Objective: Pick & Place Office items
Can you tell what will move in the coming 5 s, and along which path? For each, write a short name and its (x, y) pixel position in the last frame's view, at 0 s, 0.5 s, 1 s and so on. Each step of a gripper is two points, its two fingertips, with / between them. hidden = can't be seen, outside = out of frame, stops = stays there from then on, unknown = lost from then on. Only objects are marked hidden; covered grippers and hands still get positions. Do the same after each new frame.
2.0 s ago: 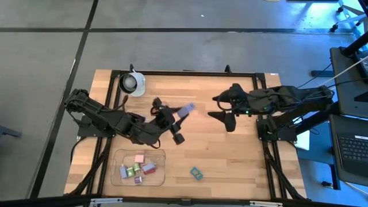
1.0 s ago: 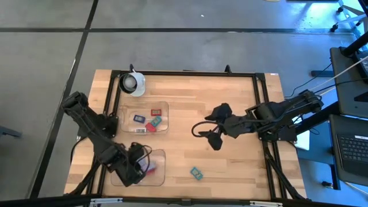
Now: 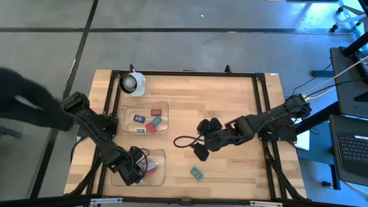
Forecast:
teal eraser: (197, 173) (197, 173) hidden (197, 173) hidden hidden hidden (201, 105) (203, 103) (207, 99) (207, 96)
robot's left gripper: (131, 166)/(136, 171) (140, 167)/(144, 173) (149, 162)/(153, 168) (155, 160)/(159, 165) (159, 155)/(163, 161) (160, 152)/(164, 158) (161, 149)/(165, 155) (163, 138)/(166, 146) (173, 118)/(178, 127) (187, 95)/(193, 102) (198, 95)/(202, 100)
robot's right gripper: (191, 145)/(198, 133) (191, 160)/(199, 148) (193, 173)/(203, 163) (192, 176)/(200, 165) (194, 175)/(200, 165) (195, 173)/(198, 168) (190, 154)/(193, 149) (195, 115)/(200, 110) (200, 103)/(205, 98) (205, 98)/(208, 91) (206, 99)/(208, 92)

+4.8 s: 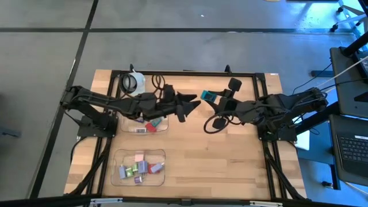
teal eraser: (209, 96) (204, 97) (199, 96) (198, 95) (198, 94) (199, 94) (199, 91) (199, 90) (199, 89) (196, 90) (181, 99)
robot's left gripper: (197, 96)/(201, 102) (198, 93)/(203, 98) (195, 95)/(200, 97) (197, 95)/(198, 96) (197, 95)/(198, 96) (197, 95)/(198, 96) (196, 89)/(197, 90) (196, 86)/(197, 87) (196, 85)/(197, 86) (195, 87)/(196, 88) (180, 96)/(182, 98)
robot's right gripper: (206, 98)/(209, 91) (201, 100)/(203, 94) (198, 100)/(201, 93) (198, 99)/(201, 92) (198, 100)/(200, 91) (198, 107)/(201, 93) (219, 107)/(221, 91) (228, 107)/(230, 92) (230, 106)/(233, 94) (226, 110)/(230, 101) (225, 114)/(229, 105)

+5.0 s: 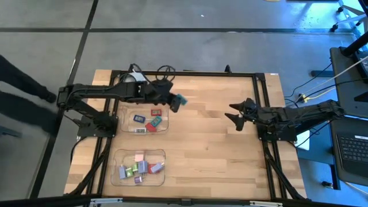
teal eraser: (181, 99) hidden hidden hidden (145, 119) stops
robot's left gripper: (180, 96)/(182, 98) (151, 114)/(153, 115) (144, 115)/(147, 116) (143, 116)/(149, 118) (157, 108)/(161, 113) (160, 109)/(163, 115) (138, 98)/(140, 103) (138, 97)/(139, 103) (147, 103)/(148, 108) (148, 102)/(149, 107) (141, 91)/(145, 95)

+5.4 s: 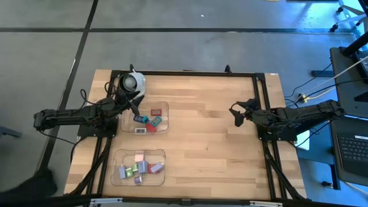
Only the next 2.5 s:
robot's right gripper: (229, 109)/(237, 103) (230, 107)/(238, 101) (233, 102)/(242, 96) (228, 114)/(234, 106) (227, 124)/(231, 116) (227, 124)/(231, 116)

